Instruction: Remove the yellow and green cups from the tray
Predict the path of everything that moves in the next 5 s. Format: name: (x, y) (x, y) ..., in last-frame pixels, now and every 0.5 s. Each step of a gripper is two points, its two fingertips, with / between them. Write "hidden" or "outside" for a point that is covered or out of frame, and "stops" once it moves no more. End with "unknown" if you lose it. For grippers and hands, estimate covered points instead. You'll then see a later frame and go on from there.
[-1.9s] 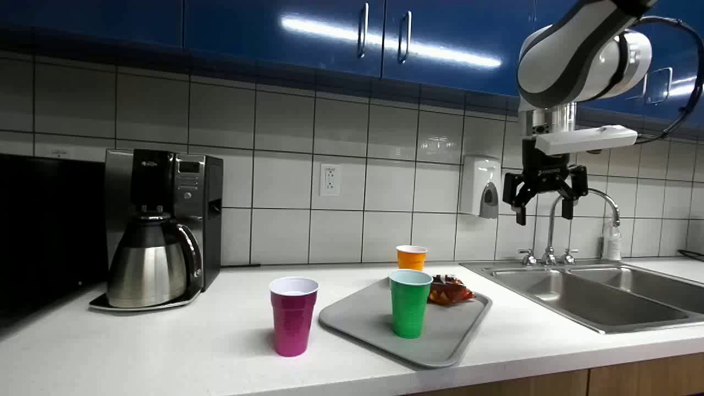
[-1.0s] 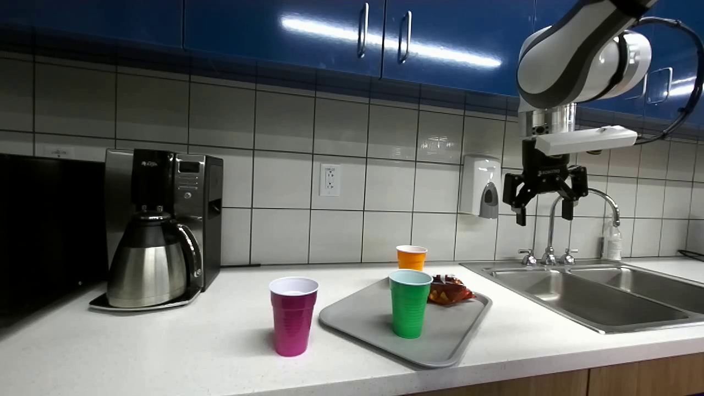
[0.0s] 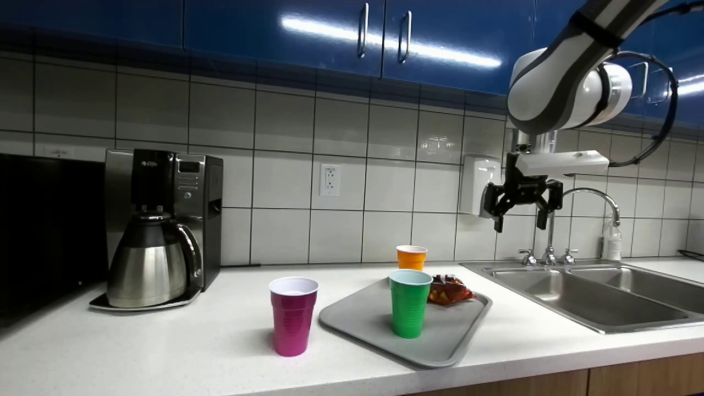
gripper: (538, 227)/(500, 231) (518, 233)/(483, 235) (502, 233)/(469, 234) (484, 237)/(452, 238) (461, 245)/(431, 245) (445, 246)/(417, 246) (442, 251)/(413, 249) (442, 252)/(413, 250) (444, 256)/(415, 254) (438, 261)/(421, 260) (430, 261)/(428, 261)

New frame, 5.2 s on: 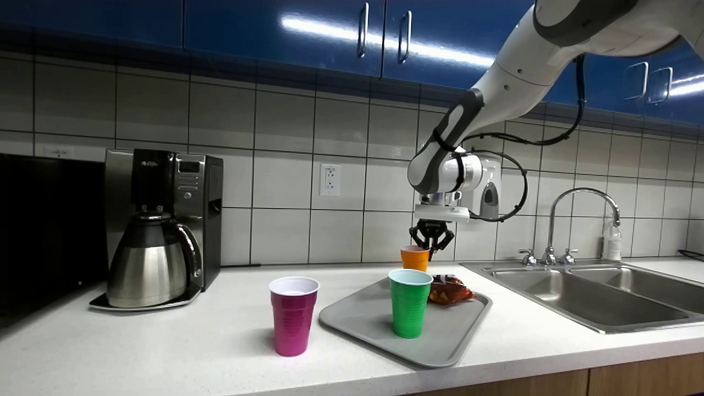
yellow-orange plastic cup: (415, 265) (413, 256) (415, 245) (428, 243) (445, 244) (462, 247) (471, 255) (474, 266) (477, 271) stops
gripper: (429, 260)/(428, 260) (427, 252)/(426, 252) (428, 238)/(427, 238) (440, 236)/(438, 236) (459, 236)/(458, 236) (477, 241)/(476, 241) (485, 249)/(484, 249) (490, 259)/(489, 259) (496, 264)/(487, 263) (506, 261)/(480, 259) (508, 250)/(478, 247)

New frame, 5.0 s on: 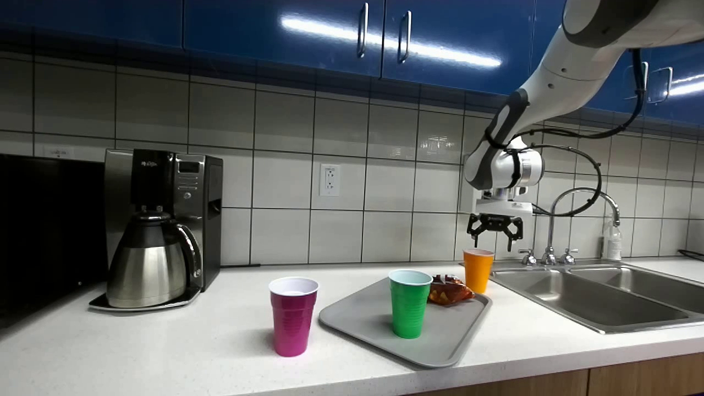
gripper: (508, 250)/(478, 247) (505, 235)/(475, 232) (493, 227)/(462, 223) (482, 222)/(451, 218) (473, 224)/(441, 220) (463, 225)/(432, 221) (458, 219)/(425, 215) (462, 209)/(429, 205) (463, 215)/(428, 211) (449, 216)/(413, 213) (446, 219)/(408, 217)

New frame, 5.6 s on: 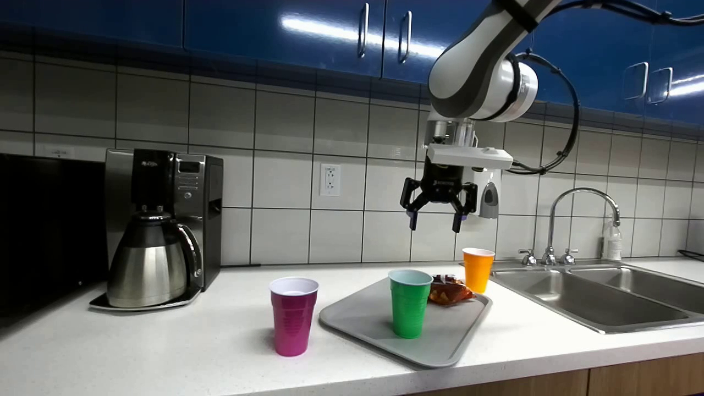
gripper: (453, 231)/(414, 229) (454, 236)/(415, 235) (455, 243)/(415, 243) (457, 250)/(417, 252) (464, 265)/(423, 267) (468, 275)/(427, 278) (464, 277)/(424, 281) (457, 279)/(419, 282) (454, 289)/(416, 292) (442, 297)/(423, 299) (430, 298)/(428, 299)

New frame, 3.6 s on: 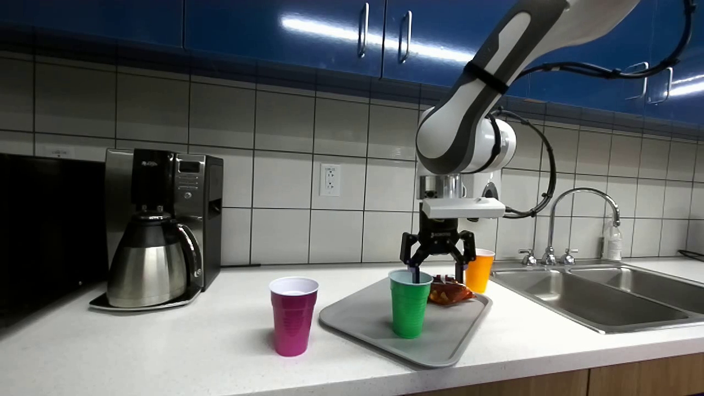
green plastic cup: (409, 303) (410, 303) (411, 303) (412, 303) (410, 297) (413, 284) (425, 272) (445, 262) (469, 262) (493, 265) (517, 270)
gripper: (457, 281)/(418, 285) (452, 291)/(416, 294) (439, 298)/(424, 300) (430, 298)/(428, 298) (427, 293)/(425, 293) (428, 279)/(426, 279) (442, 270)/(440, 270) (462, 258)/(460, 258) (488, 257)/(486, 257) (512, 263)/(510, 263) (538, 270)/(536, 269)

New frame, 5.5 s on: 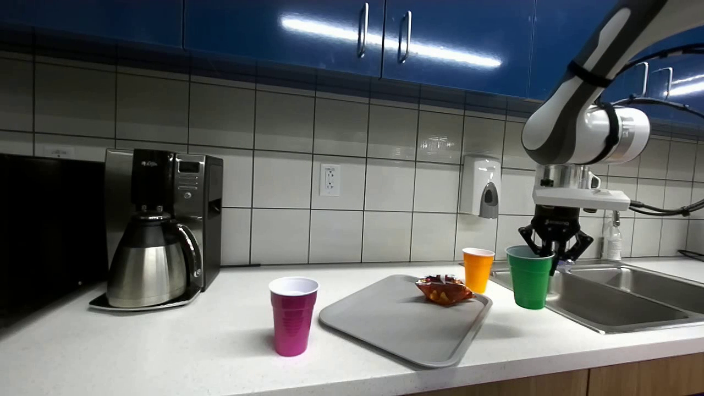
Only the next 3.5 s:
green plastic cup: (530, 276) (531, 283) (531, 292) (530, 302) stops
gripper: (550, 275)/(548, 275) (552, 282)/(549, 282) (551, 290)/(549, 290) (551, 300)/(548, 300) (559, 307)/(539, 305) (570, 303)/(527, 298) (569, 298)/(525, 293) (565, 274)/(522, 270)

